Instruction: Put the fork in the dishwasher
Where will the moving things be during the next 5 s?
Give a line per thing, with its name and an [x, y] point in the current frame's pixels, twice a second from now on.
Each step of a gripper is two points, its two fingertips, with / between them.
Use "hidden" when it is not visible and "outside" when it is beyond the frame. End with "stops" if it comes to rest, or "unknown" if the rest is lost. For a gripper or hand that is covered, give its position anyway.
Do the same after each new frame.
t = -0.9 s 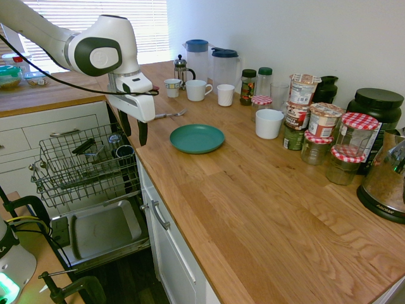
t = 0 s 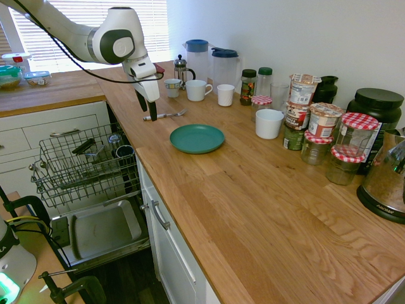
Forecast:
silver fork: [165, 115] [165, 115] [165, 115] [165, 115] [165, 115] [165, 115] [165, 115] [164, 110] [130, 99] [114, 102] [94, 108]
gripper: [154, 120]/[145, 111] [159, 112]/[154, 103] [168, 115]/[165, 107] [168, 118]/[165, 110] [167, 119]/[165, 112] [167, 117]/[166, 113] [168, 116]/[167, 114] [168, 109]/[167, 108] [138, 99]/[138, 99] [115, 101]/[115, 100] [98, 105]/[98, 105]

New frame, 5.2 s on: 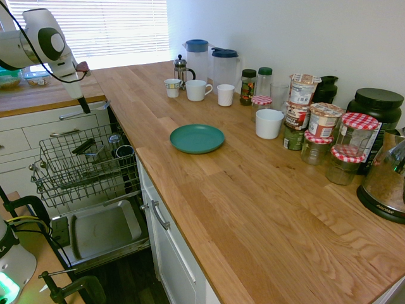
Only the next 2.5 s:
silver fork: [85, 112] [66, 136] [75, 152] [87, 167] [91, 174] [94, 181]
gripper: [87, 111]/[87, 111] [67, 132]/[67, 131] [80, 153]/[80, 153] [91, 166]/[91, 165] [95, 171]/[95, 170] [96, 171]/[96, 170]

